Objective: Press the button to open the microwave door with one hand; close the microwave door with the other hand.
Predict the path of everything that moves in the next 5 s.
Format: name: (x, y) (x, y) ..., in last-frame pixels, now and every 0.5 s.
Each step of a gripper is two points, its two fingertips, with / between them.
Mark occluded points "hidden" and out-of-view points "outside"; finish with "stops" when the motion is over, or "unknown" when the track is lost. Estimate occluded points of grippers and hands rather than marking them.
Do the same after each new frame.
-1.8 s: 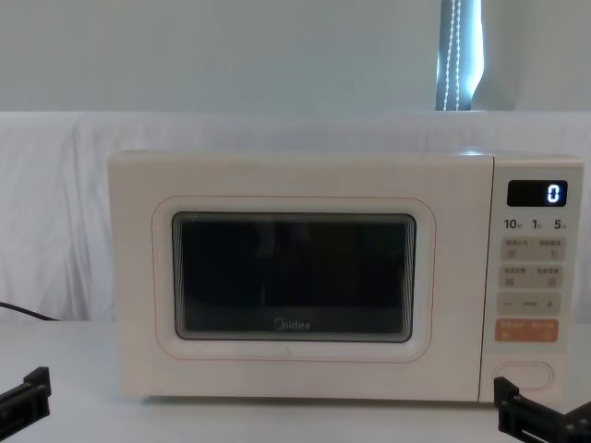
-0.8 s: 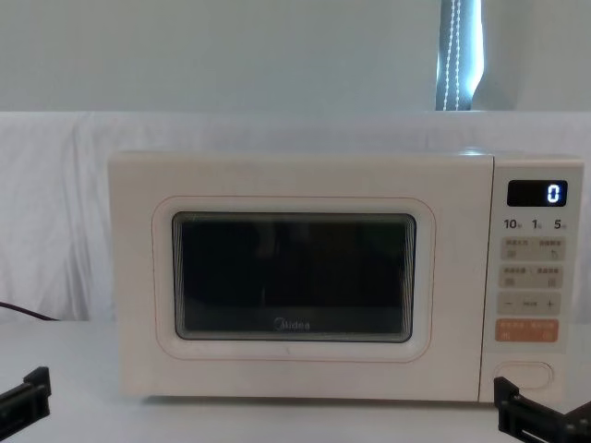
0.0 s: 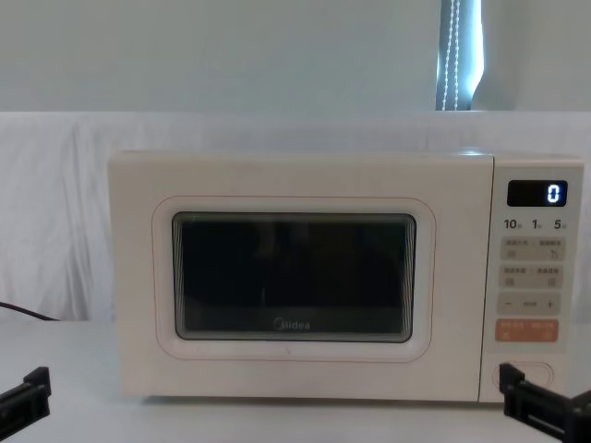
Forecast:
right gripper: (505, 377)/(589, 378) (520, 371)/(589, 373) (532, 373)/(589, 375) (553, 378)/(589, 380) (578, 381)/(589, 382) (578, 381)/(587, 381) (561, 380)/(573, 380) (544, 380)/(554, 380) (532, 380)/(542, 380) (521, 377)/(531, 377) (523, 376)/(532, 376)

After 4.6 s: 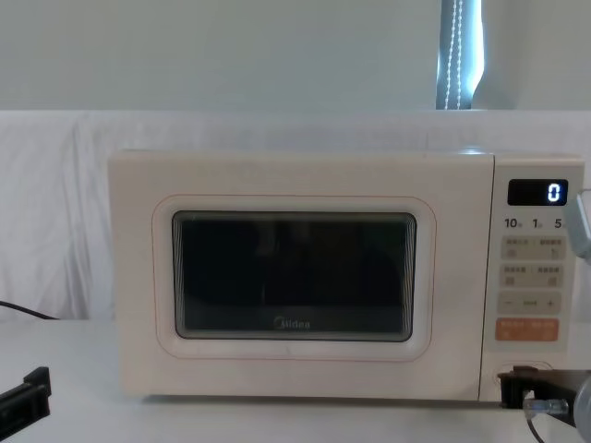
cream microwave door with dark window: (299, 276) (299, 276) (299, 276) (299, 276) (299, 276) (299, 276) (299, 276) (300, 275) (296, 292) (246, 311) (192, 317)

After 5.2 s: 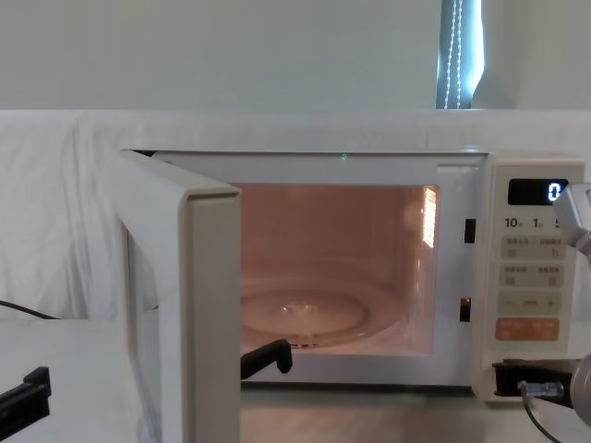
left gripper: (42, 379)/(0, 374) (42, 379)/(0, 374) (42, 379)/(0, 374) (42, 379)/(0, 374) (42, 379)/(0, 374) (42, 379)/(0, 374) (42, 379)/(0, 374) (43, 379)/(0, 373) (51, 370)/(0, 364) (66, 345)/(0, 340) outside
right gripper: (509, 371)/(528, 371) (489, 367)/(546, 365) (519, 358)/(568, 357) (561, 348)/(589, 349) outside outside outside outside outside outside outside

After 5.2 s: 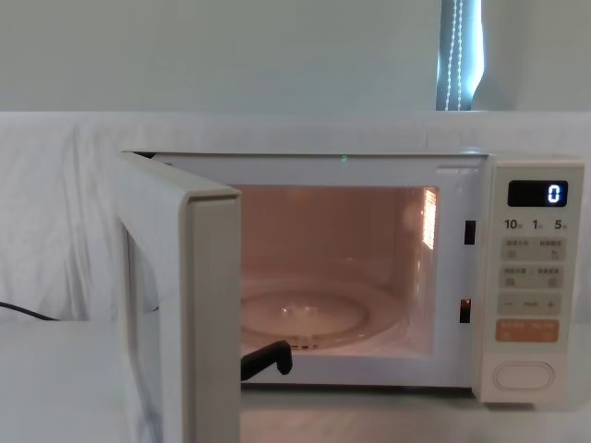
cream microwave door with dark window: (177, 317) (177, 317) (180, 317) (189, 317) (226, 316) (255, 315) (278, 311) (293, 304) (302, 298) (306, 293) (307, 288)
left gripper: outside outside outside (157, 210)/(147, 208) (210, 216)/(201, 214) (254, 211)/(245, 209) (282, 207)/(272, 205) (293, 203)/(283, 202) (317, 201)/(307, 199) (334, 198)/(323, 197) (336, 196)/(325, 195)

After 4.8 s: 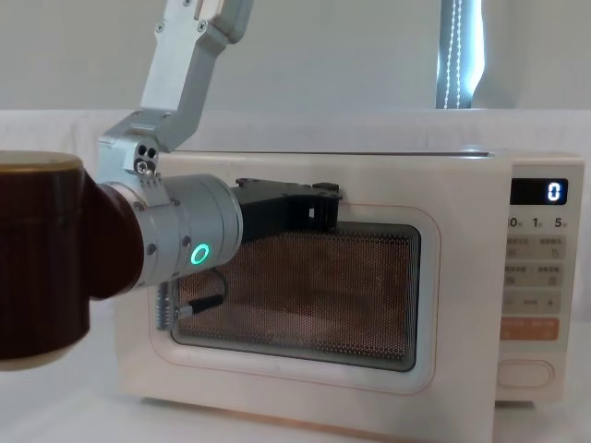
cream microwave door with dark window: (307, 290) (307, 286) (307, 284) (306, 281) (306, 280) (307, 279) (307, 277) (302, 276) stops
left gripper: (335, 195)/(325, 194) (336, 197)/(326, 197) (334, 197)/(324, 196) (330, 195)/(320, 194) (330, 194)/(320, 193) (331, 193)/(321, 192) (332, 192)/(322, 191) (332, 191)/(323, 191) (332, 191)/(323, 190) (332, 183)/(320, 182) (324, 190)/(279, 184)

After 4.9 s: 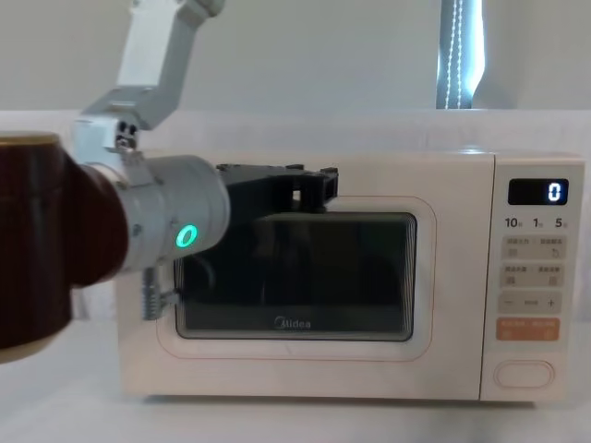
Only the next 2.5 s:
left gripper: (333, 182)/(295, 178) (286, 224)/(212, 209) (194, 287)/(102, 263) (165, 331)/(71, 313) (137, 375)/(39, 363) (135, 375)/(37, 363)

